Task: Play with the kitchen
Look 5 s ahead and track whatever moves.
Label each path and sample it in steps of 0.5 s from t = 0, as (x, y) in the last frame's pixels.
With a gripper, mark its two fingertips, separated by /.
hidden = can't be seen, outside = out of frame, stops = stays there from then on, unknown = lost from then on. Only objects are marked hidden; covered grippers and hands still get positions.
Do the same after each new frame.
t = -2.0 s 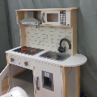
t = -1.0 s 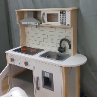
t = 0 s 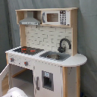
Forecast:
white oven door with window: (4, 87) (6, 87) (9, 87) (12, 87) (16, 86) (17, 85) (20, 84) (21, 83) stops
white robot gripper: outside outside outside (13, 76)/(13, 87) (17, 75)/(17, 85) (18, 74)/(19, 84) (21, 72)/(23, 83) (22, 70)/(23, 80) (17, 70)/(19, 80) (11, 69)/(14, 78) (5, 64)/(9, 73)

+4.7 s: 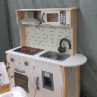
white robot gripper: (9, 67)/(12, 77) (3, 62)/(8, 71) (1, 59)/(4, 67) (0, 59)/(1, 65) (0, 59)/(1, 63) (0, 59)/(3, 62) (1, 61)/(6, 63) (3, 62)/(11, 64) (6, 62)/(14, 64) (7, 60)/(15, 62) (8, 59)/(16, 61)

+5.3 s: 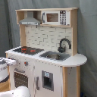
white robot gripper: (9, 59)/(17, 61) (10, 59)/(16, 61) (10, 59)/(13, 60) (11, 58)/(13, 60) (11, 58)/(13, 61) (11, 58)/(13, 61) (11, 58)/(13, 61) (11, 57)/(13, 62) (11, 55)/(14, 63) (9, 56)/(13, 64) (8, 57)/(11, 66)

